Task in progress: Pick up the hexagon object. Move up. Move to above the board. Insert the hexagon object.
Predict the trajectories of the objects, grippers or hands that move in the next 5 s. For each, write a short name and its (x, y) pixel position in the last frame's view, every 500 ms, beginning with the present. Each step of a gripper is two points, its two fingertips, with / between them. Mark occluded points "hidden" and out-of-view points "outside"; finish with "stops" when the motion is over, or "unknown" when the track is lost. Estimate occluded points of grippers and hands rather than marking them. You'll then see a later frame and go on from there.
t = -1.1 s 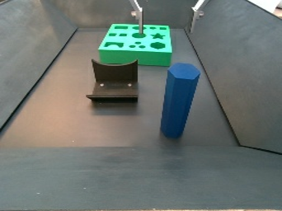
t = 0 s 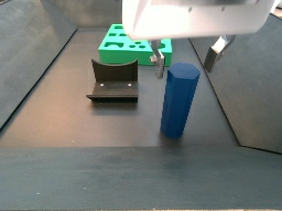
blue hexagonal prism: (178, 100) (183, 99) (182, 96) (183, 94) (185, 78) (200, 55) (213, 32) (206, 21) (187, 11) hidden hidden
gripper: (162, 76)/(204, 70) (172, 91)/(198, 87) (175, 88)/(193, 85) (176, 86)/(194, 83) (178, 69)/(197, 66) (192, 46)/(212, 44) outside outside outside outside outside

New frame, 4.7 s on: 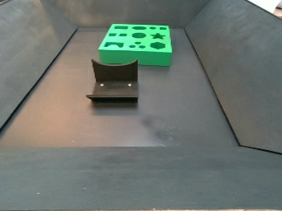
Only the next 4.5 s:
blue hexagonal prism: hidden hidden hidden (163, 0) (158, 8) (158, 14) (159, 19) (160, 23) (158, 24) (155, 26)
gripper: outside outside outside outside outside outside (149, 6)/(162, 6) (153, 9)/(166, 8) (152, 10)/(165, 9) (146, 23)/(158, 22)

